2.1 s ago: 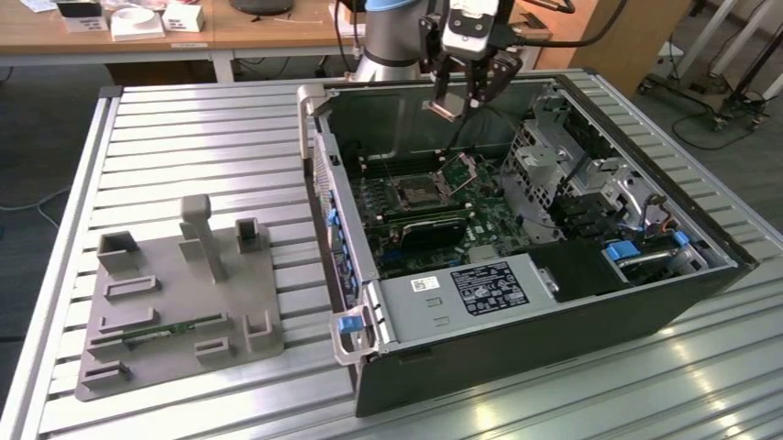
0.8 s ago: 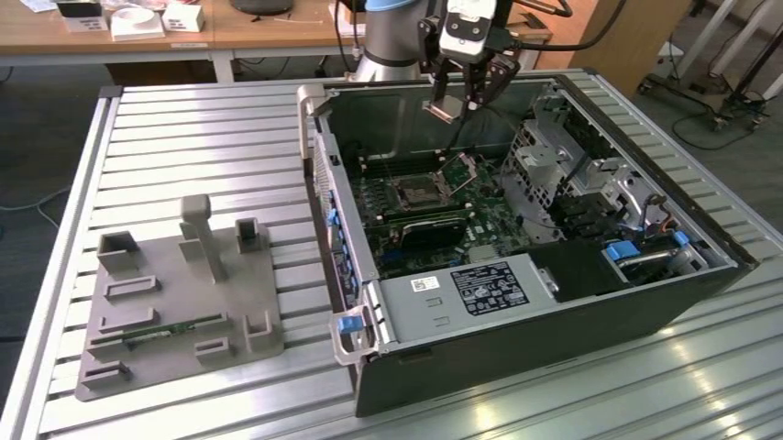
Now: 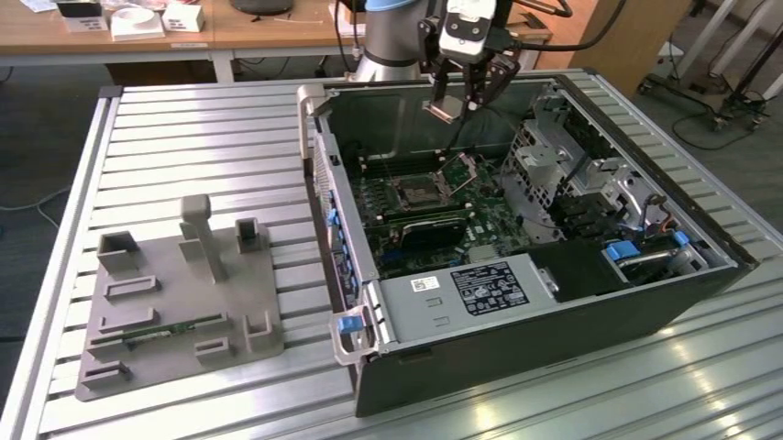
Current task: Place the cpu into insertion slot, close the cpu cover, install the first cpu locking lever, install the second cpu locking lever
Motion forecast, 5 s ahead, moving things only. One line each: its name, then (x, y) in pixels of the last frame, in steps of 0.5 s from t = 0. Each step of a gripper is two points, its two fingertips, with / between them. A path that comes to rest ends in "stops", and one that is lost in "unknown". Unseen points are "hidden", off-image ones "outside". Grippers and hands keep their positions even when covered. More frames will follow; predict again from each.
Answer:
silver CPU chip: (447, 108) (447, 108) (447, 109) (446, 110) (446, 111) (444, 114) (443, 118) (442, 123) (440, 127) (437, 130) (435, 132)
gripper: (466, 119)/(442, 103) (466, 120)/(442, 103) (466, 121)/(443, 104) (466, 121)/(443, 104) (466, 122)/(443, 104) (465, 123)/(443, 106) (464, 128)/(442, 110) (462, 134)/(443, 116) (460, 139)/(443, 121) (458, 144)/(442, 124) (454, 145)/(439, 126)

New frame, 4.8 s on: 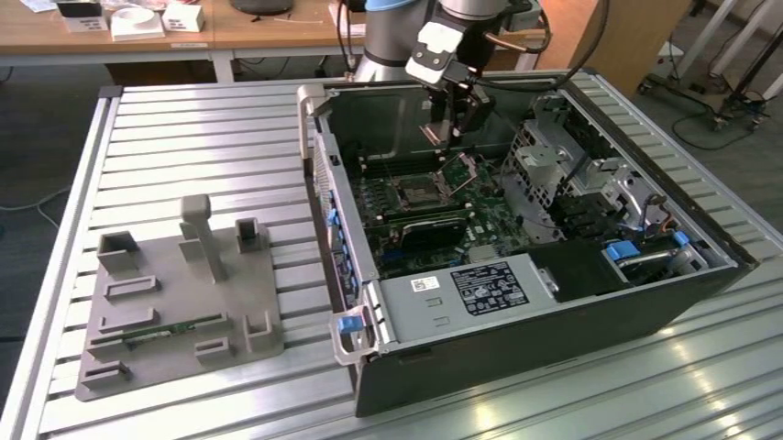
silver CPU chip: (436, 132) (435, 132) (435, 133) (434, 133) (434, 135) (433, 137) (432, 141) (430, 144) (429, 148) stops
gripper: (455, 145)/(440, 126) (454, 145)/(438, 126) (454, 145)/(438, 126) (454, 145)/(438, 126) (453, 146)/(438, 126) (452, 148)/(438, 129) (450, 153)/(437, 133) (447, 157)/(435, 138) (445, 161)/(435, 142) stops

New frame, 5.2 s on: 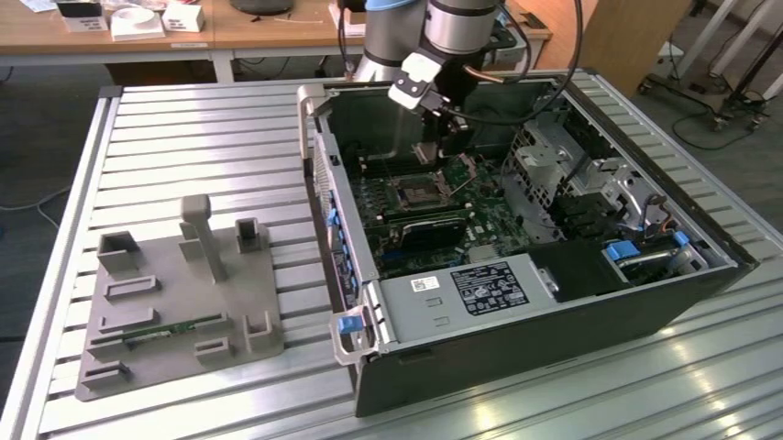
silver CPU chip: (426, 153) (426, 153) (426, 153) (425, 155) (424, 157) (423, 161) (422, 165) (421, 169) (419, 173) stops
gripper: (442, 165)/(432, 146) (442, 166)/(432, 146) (442, 166)/(432, 146) (442, 166)/(432, 147) (441, 169)/(431, 150) (439, 174)/(429, 154) (437, 177)/(427, 157) (434, 181)/(424, 161) (432, 185)/(423, 165) (431, 189)/(422, 169) (428, 193)/(420, 173)

